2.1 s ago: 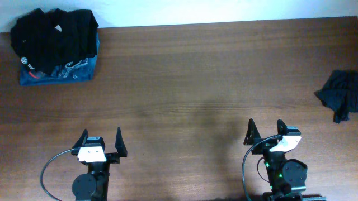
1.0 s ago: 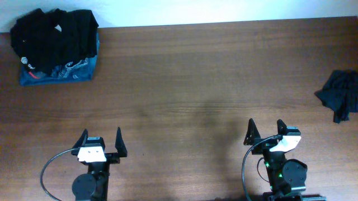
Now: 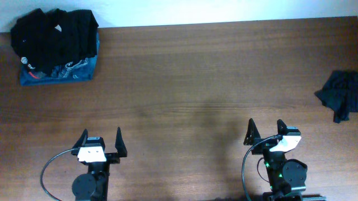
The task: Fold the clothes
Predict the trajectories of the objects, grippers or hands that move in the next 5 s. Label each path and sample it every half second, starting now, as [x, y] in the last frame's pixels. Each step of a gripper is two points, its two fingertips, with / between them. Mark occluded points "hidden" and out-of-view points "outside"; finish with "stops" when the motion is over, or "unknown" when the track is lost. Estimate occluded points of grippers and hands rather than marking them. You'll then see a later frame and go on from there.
robot's right gripper: [252, 120]/[278, 120] [252, 120]/[278, 120] [267, 111]/[297, 113] [264, 122]/[297, 111] [297, 69]/[343, 72] [332, 72]/outside [338, 92]/outside [347, 101]/outside [343, 100]/outside [337, 106]/outside [342, 109]/[355, 115]

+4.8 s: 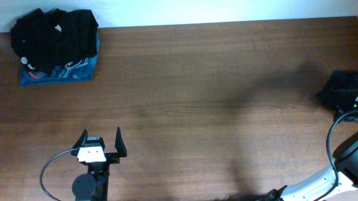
dark T-shirt: [342, 94] [341, 93] [336, 89] [296, 76] [231, 67] [143, 71] [181, 87] [181, 88] [181, 90] stops
robot's left gripper: [85, 132]/[116, 129] [85, 132]/[116, 129] [85, 132]/[116, 129] [85, 132]/[116, 129] [85, 132]/[116, 129] [85, 132]/[116, 129] [85, 132]/[116, 129] [85, 132]/[116, 129] [85, 132]/[116, 129] [107, 128]/[134, 133] [115, 129]/[140, 137]
robot's right gripper: [340, 108]/[357, 116] [349, 111]/[349, 112] [346, 90]/[346, 90] [303, 36]/[303, 36] [207, 24]/[207, 24] [168, 24]/[168, 24] [186, 32]/[187, 32] [191, 41]/[194, 40] [190, 44]/[196, 44] [187, 61]/[201, 63] [190, 70]/[200, 76]

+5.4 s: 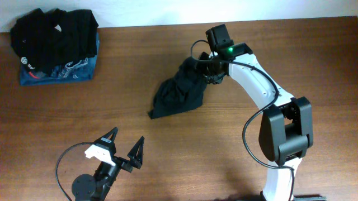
dark T-shirt: [181, 91] [181, 91] [181, 91] [181, 91] [188, 86] [196, 82] [203, 79] [210, 82] [209, 79] [207, 75] [208, 71]
robot's left gripper: [115, 129]/[140, 137] [115, 129]/[140, 137] [115, 129]/[140, 137] [116, 129]/[140, 137] [116, 129]/[140, 137] [116, 129]/[140, 137] [116, 129]/[140, 137] [114, 129]/[139, 137] [125, 129]/[148, 144] [144, 128]/[165, 148] [176, 111]/[195, 131]
robot's right gripper: [194, 70]/[204, 77] [182, 78]/[192, 85] [182, 81]/[192, 88] [185, 81]/[185, 81] [188, 63]/[189, 63] [227, 33]/[227, 34] [275, 34]/[275, 34] [276, 45]/[276, 46] [250, 45]/[250, 45] [238, 27]/[238, 27] [235, 22]/[235, 22]

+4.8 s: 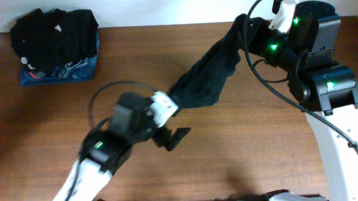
dark T-shirt: [208, 73] [208, 69] [206, 68] [206, 68] [206, 68] [208, 68] [215, 66] [215, 68] [215, 72] [211, 78] [203, 86]
robot's left gripper: [166, 106]/[187, 128] [173, 104]/[193, 122] [176, 92]/[197, 111] [175, 87]/[195, 105] [182, 89]/[196, 103] [190, 96]/[190, 96] [183, 85]/[183, 85] [175, 82]/[175, 82] [147, 78]/[147, 78] [135, 78]/[135, 78] [112, 79]/[112, 79]
robot's right gripper: [236, 24]/[236, 24] [229, 21]/[229, 21] [218, 19]/[218, 19] [216, 17]/[217, 18] [216, 18]/[216, 18] [216, 19]/[216, 19] [237, 15]/[237, 16] [245, 25]/[245, 25] [260, 25]/[260, 25] [287, 27]/[287, 27] [297, 34]/[297, 34]

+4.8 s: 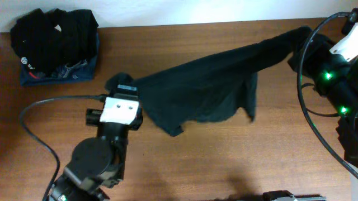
dark T-shirt: [204, 85] [202, 88] [203, 93] [202, 97] [200, 99] [187, 96] [180, 94] [175, 93] [171, 93] stops
robot's left gripper: [116, 79]/[116, 79] [116, 85]/[116, 85] [137, 80]/[137, 80] [144, 49]/[151, 51] [137, 49]/[161, 58] [107, 40]/[136, 45] [96, 45]/[124, 49] [82, 47]/[110, 47] [105, 68]/[131, 74] [114, 78]/[140, 84] [134, 99]/[145, 102]
robot's right gripper: [296, 33]/[296, 33] [302, 39]/[302, 39] [290, 31]/[290, 31] [266, 21]/[267, 21] [249, 20]/[276, 31] [246, 42]/[273, 51] [240, 58]/[266, 66] [237, 76]/[252, 81] [231, 76]/[249, 82] [230, 76]/[238, 79] [218, 83]/[218, 83]

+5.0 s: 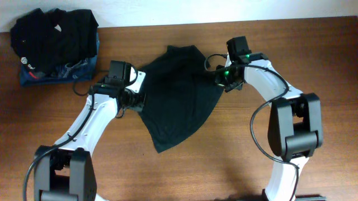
dark T-shirt: [171, 93] [171, 93] [171, 93] [171, 93] [171, 93] [171, 93] [171, 93] [173, 93] [186, 91] [207, 90] [228, 88]
robot's left gripper: [134, 99]/[145, 102] [152, 122]/[152, 122] [158, 135]/[158, 135] [157, 143]/[157, 143] [157, 145]/[157, 145] [165, 149]/[165, 149] [166, 150]/[166, 150] [164, 149]/[169, 149] [165, 149]/[169, 149] [171, 151]/[175, 151] [168, 150]/[175, 150]
robot's right gripper: [218, 83]/[218, 83] [217, 78]/[217, 78] [218, 75]/[218, 75] [218, 77]/[218, 77] [218, 79]/[218, 79] [220, 80]/[220, 80] [221, 81]/[221, 81] [225, 82]/[225, 82] [258, 76]/[258, 76] [284, 78]/[284, 78] [294, 63]/[309, 72]

